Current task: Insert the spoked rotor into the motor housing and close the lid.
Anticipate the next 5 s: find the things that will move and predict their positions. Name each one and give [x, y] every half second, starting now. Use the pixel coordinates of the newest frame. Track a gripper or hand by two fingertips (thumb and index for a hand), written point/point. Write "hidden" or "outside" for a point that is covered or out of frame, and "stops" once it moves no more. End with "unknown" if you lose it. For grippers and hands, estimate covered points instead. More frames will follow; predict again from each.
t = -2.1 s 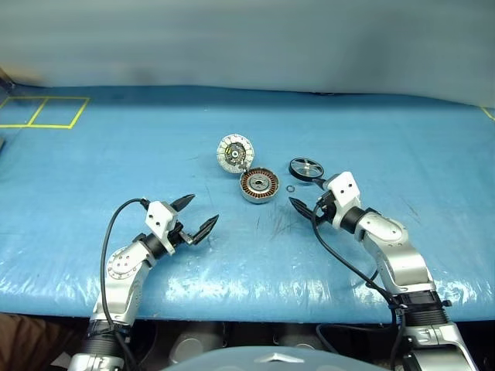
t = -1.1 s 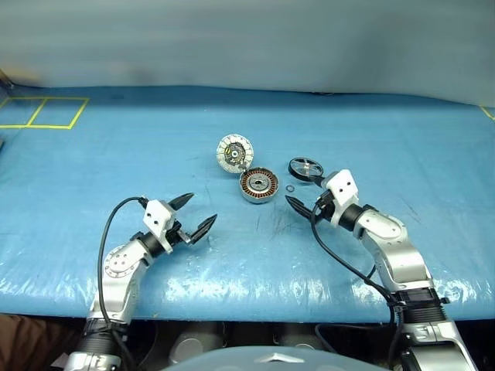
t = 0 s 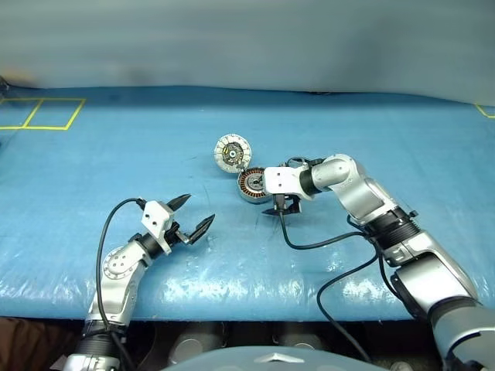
motor housing with copper coils: [257, 185] [258, 184] [259, 188] [249, 206] [234, 224] [228, 224] [226, 224] stops
round lid with circuit board: [233, 154] [237, 151] [243, 151] [241, 165] [234, 179] [217, 182] [214, 182] stops
small dark ring washer: hidden hidden hidden hidden [286, 188] [286, 188] [283, 187] [281, 187] [274, 183] [258, 189] [250, 207]
left gripper: [191, 195]/[215, 214] [189, 197]/[214, 216] [188, 198]/[212, 216] [185, 199]/[209, 217] [180, 200]/[205, 218] [179, 200]/[205, 218] [177, 204]/[202, 223] stops
right gripper: [261, 213]/[265, 175] [259, 201]/[261, 177] [258, 191]/[259, 183] [246, 207]/[250, 200] [230, 223]/[235, 216] [218, 230]/[233, 203] [267, 209]/[290, 194] [268, 196]/[292, 183] [267, 194]/[291, 182] [267, 196]/[290, 182] [260, 201]/[282, 185]
human hand: outside outside outside outside outside outside outside [318, 157]/[306, 152] [272, 181]/[265, 184] [267, 170]/[260, 178] [268, 158]/[262, 169]

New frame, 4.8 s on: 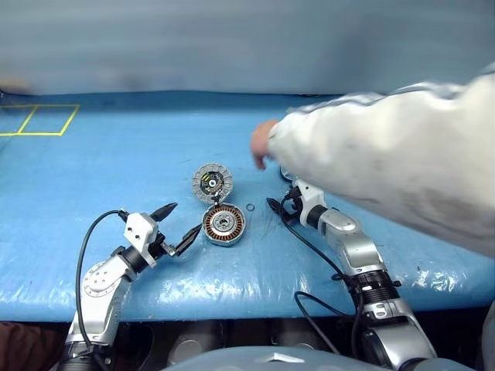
small dark ring washer: [250, 207] [250, 207] [246, 209] [236, 215] [226, 221] stops
left gripper: [177, 203]/[202, 223] [179, 203]/[204, 224] [180, 204]/[204, 225] [181, 207]/[205, 229] [182, 210]/[206, 232] [184, 213]/[207, 236] stops
right gripper: [266, 198]/[290, 183] [251, 207]/[270, 188] [241, 212]/[257, 193] [233, 218]/[243, 204] [226, 224]/[229, 214] [222, 225]/[224, 216] [221, 224]/[223, 216] [220, 224]/[223, 216] [220, 224]/[222, 216] [217, 228]/[223, 213] [218, 222]/[222, 213]

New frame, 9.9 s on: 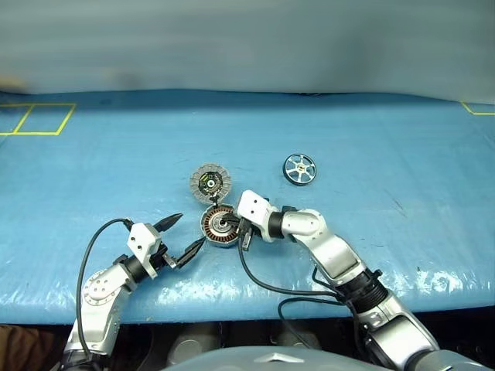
round lid with circuit board: [211, 183] [212, 183] [213, 183] [213, 184] [213, 184] [211, 185] [208, 186] [208, 186] [207, 187] [200, 188] [196, 189]
left gripper: [183, 214]/[206, 237] [183, 215]/[205, 238] [183, 216]/[205, 238] [184, 216]/[207, 238] [186, 215]/[208, 238] [188, 216]/[211, 239] [192, 217]/[213, 242] stops

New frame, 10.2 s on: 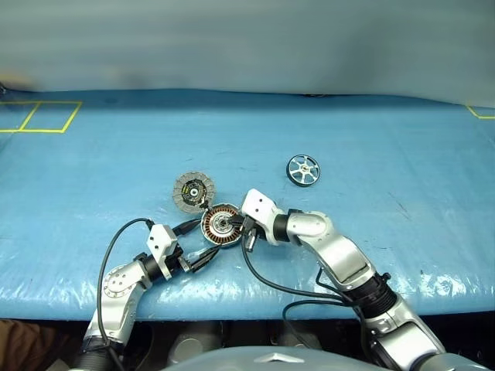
right gripper: [227, 221]/[228, 218] [215, 220]/[216, 216] [224, 216]/[224, 213] [226, 220]/[227, 216] [226, 220]/[227, 216] [226, 220]/[227, 216] [220, 220]/[220, 217] [220, 223]/[220, 220] [221, 221]/[222, 218] [219, 218]/[220, 215] [217, 223]/[218, 220]

